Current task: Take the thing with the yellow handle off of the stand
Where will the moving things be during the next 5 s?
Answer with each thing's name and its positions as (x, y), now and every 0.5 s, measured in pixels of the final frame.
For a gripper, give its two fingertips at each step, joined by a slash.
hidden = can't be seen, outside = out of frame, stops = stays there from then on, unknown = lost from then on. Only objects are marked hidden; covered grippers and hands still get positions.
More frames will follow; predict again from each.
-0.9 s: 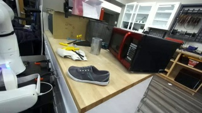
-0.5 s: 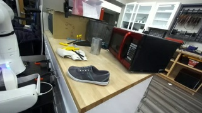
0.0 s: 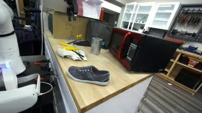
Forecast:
yellow T-handle hex key: (80, 37) (80, 37) (80, 37) (80, 37) (80, 37) (80, 37) (80, 37) (81, 37) (82, 36) (83, 33) (86, 29)
gripper: (75, 21)/(70, 21) (82, 27)/(75, 26) (87, 30)/(79, 29) (88, 31)/(81, 30) (87, 33)/(80, 32) (87, 35)/(80, 33) (85, 36)/(80, 35) (83, 36)/(81, 35) (83, 35)/(82, 34) (84, 30)/(83, 30) (87, 26)/(85, 26)

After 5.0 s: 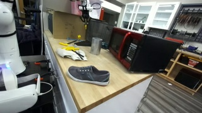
yellow T-handle hex key: (86, 29) (85, 29) (80, 31) (75, 35) (70, 39) (67, 43) (66, 46) (64, 49) stops
gripper: (87, 26)/(85, 26) (86, 26)/(84, 26) (81, 30)/(79, 30) (75, 33)/(73, 33) (69, 39)/(67, 38) (65, 42)/(63, 41) (70, 40)/(64, 38) (76, 35)/(66, 34) (76, 33)/(66, 32) (78, 33)/(69, 32) (81, 30)/(74, 28)

